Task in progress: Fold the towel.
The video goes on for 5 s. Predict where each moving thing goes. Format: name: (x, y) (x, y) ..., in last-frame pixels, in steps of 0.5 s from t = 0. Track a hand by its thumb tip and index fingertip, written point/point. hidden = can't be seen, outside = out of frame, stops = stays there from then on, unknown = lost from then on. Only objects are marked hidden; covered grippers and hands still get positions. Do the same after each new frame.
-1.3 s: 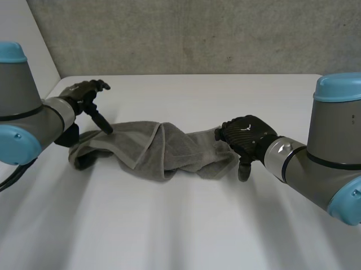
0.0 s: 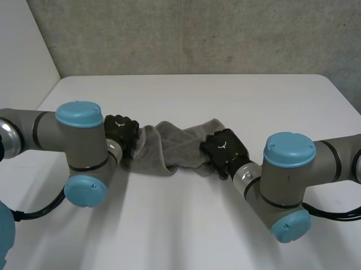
gray towel: (165, 148) (172, 124) (172, 137) (170, 161) (177, 103) (184, 74) (178, 129) (175, 139) (167, 143) (164, 152) (167, 156)
left robot hand: (131, 155)/(136, 136) (104, 98)/(101, 82) (107, 105)/(107, 89) (119, 128)/(123, 111) outside outside (102, 141)/(102, 120) (94, 147)/(95, 132) (78, 109)/(80, 93) (76, 125)/(76, 110) (82, 149)/(83, 137)
right robot hand: (223, 177)/(203, 151) (247, 114)/(235, 95) (263, 123)/(250, 97) (278, 150)/(259, 115) outside outside (269, 132)/(259, 116) (276, 144)/(266, 128) (304, 110)/(291, 98) (286, 154)/(264, 131) (257, 200)/(236, 172)

